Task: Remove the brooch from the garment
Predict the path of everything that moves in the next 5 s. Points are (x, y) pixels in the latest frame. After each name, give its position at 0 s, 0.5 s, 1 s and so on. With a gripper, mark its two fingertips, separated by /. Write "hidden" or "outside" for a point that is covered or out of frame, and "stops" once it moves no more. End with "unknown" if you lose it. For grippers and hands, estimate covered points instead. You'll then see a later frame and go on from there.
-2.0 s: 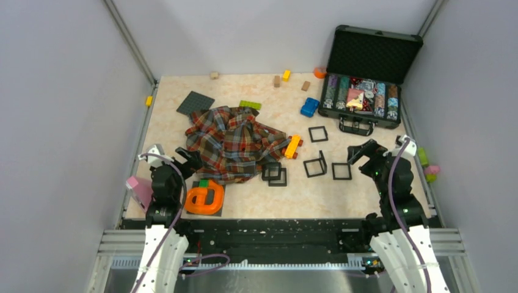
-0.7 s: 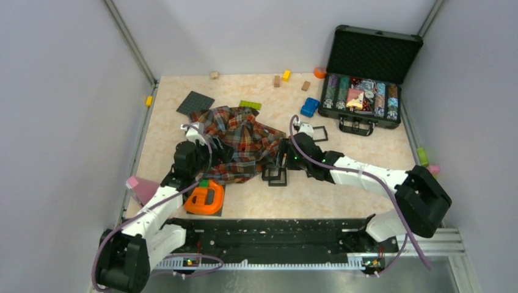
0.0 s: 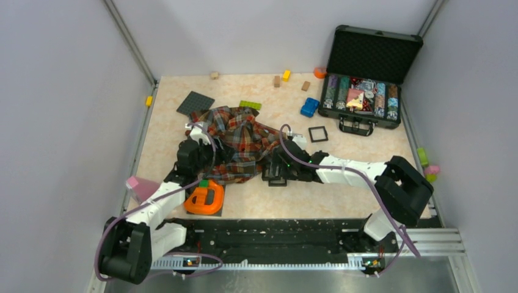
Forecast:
black hinged display frame: (274, 174) (275, 175) (276, 176) (277, 177) (281, 180) (289, 180) (310, 180) (328, 182) (338, 187) (349, 192) (355, 195)
robot's left gripper: (223, 150)/(235, 149) (224, 150)/(232, 149) (223, 149)/(230, 148) (222, 149)/(229, 148) (221, 150)/(226, 149) (221, 150)/(226, 149) (221, 149)/(221, 149) (217, 150)/(217, 150) (212, 149)/(212, 149) (212, 149)/(212, 149) (220, 151)/(220, 151)
robot's right gripper: (271, 173)/(290, 175) (281, 177)/(286, 178) (275, 168)/(297, 170) (265, 173)/(288, 169) (265, 176)/(288, 172) (280, 179)/(303, 178) (304, 179)/(327, 180) (342, 174)/(360, 182) (299, 170)/(310, 171) (307, 174)/(313, 176) (309, 169)/(325, 172)

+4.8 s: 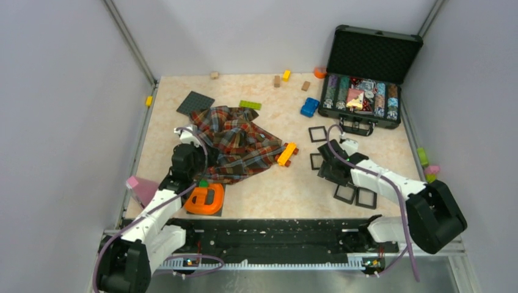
plaid shirt: (231, 146) (231, 145) (228, 142) (227, 142) (227, 145) (230, 151) (231, 151) (235, 151) (239, 150) (244, 150) (252, 145)
yellow toy car: (287, 154) (287, 148) (286, 117) hidden (280, 108) (280, 108) (280, 108) (280, 108) (280, 108) (280, 108) hidden
robot's left gripper: (218, 150)/(218, 150) (218, 150)/(218, 150) (216, 150)/(216, 150) (215, 164)/(218, 163) (211, 128)/(231, 125) (237, 141)/(246, 141) (225, 139)/(225, 139) (238, 134)/(238, 134) (240, 133)/(240, 133) (240, 128)/(242, 128) (239, 124)/(255, 130)
robot's right gripper: (324, 175)/(336, 180) (277, 164)/(289, 165) (281, 140)/(289, 142) (262, 135)/(279, 133) (260, 151)/(263, 151) (267, 176)/(267, 176) (272, 169)/(276, 168) (257, 144)/(270, 135) (247, 135)/(252, 121) (256, 122)/(256, 122) (266, 88)/(266, 88)

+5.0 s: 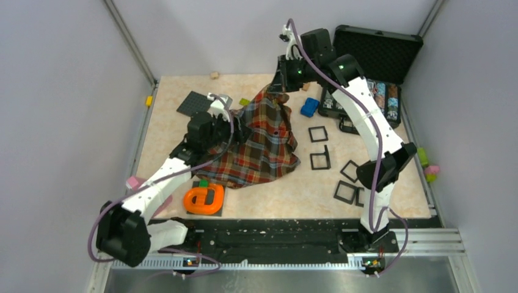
plaid shirt: (253, 144) (240, 134) (248, 146) (250, 156) (250, 154) (250, 155) (250, 156) (251, 157) (252, 157) stops
gold brooch: hidden hidden (272, 126) (275, 141) (277, 137) (280, 143) (281, 145) (280, 146) (279, 146) (283, 139) hidden
robot's left gripper: (242, 127)/(252, 130) (235, 105)/(235, 105) (230, 111)/(230, 111) (234, 124)/(238, 126) (231, 108)/(249, 115) (259, 112)/(274, 119) (259, 120)/(270, 123) (265, 117)/(277, 125) (256, 143)/(268, 149) (255, 142)/(267, 149) (259, 138)/(268, 145)
robot's right gripper: (268, 91)/(268, 91) (283, 97)/(283, 97) (273, 107)/(273, 107) (277, 123)/(278, 123) (283, 122)/(295, 123) (283, 167)/(286, 167) (284, 165)/(292, 165) (283, 144)/(292, 144) (285, 144)/(292, 144) (282, 143)/(282, 143) (275, 131)/(275, 131)

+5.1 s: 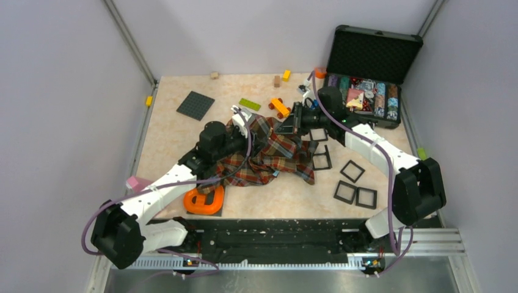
robot's left gripper: (261, 138)/(267, 143) (265, 136)/(270, 141) (267, 128)/(272, 130) (267, 131)/(267, 131) (262, 139)/(262, 139) (261, 136)/(261, 136) (260, 133)/(260, 133) (263, 138)/(263, 138) (262, 137)/(262, 137) (261, 142)/(261, 142) (262, 143)/(262, 143)
robot's right gripper: (275, 131)/(275, 131) (274, 132)/(274, 132) (272, 133)/(273, 133) (272, 132)/(272, 132) (276, 145)/(276, 145) (267, 153)/(267, 153) (272, 147)/(279, 146) (270, 139)/(281, 132) (267, 151)/(271, 147) (273, 145)/(273, 145) (269, 144)/(281, 134)

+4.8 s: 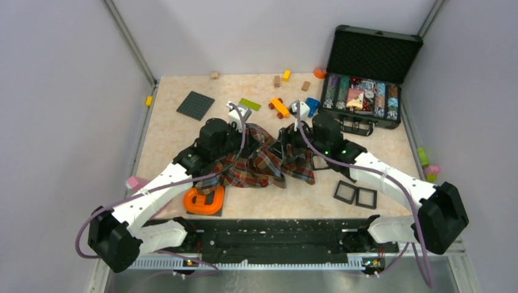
robot's left gripper: (261, 143)/(261, 143) (262, 138)/(262, 138) (263, 136)/(263, 136) stops
robot's right gripper: (267, 148)/(279, 139) (271, 144)/(280, 136) (265, 144)/(271, 139) (264, 140)/(268, 138) (264, 139)/(268, 137) (264, 136)/(267, 134) (263, 137)/(266, 135) stops

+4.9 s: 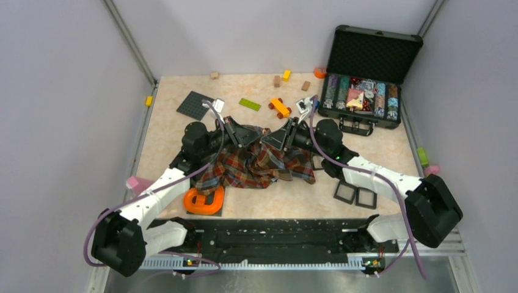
robot's right gripper: (262, 137)/(264, 136) (260, 137)/(265, 135) (268, 137)/(272, 135) (263, 151)/(269, 148) (267, 150)/(267, 150) (273, 144)/(273, 144) (274, 145)/(275, 145) (266, 140)/(274, 135) (265, 137)/(268, 135) stops

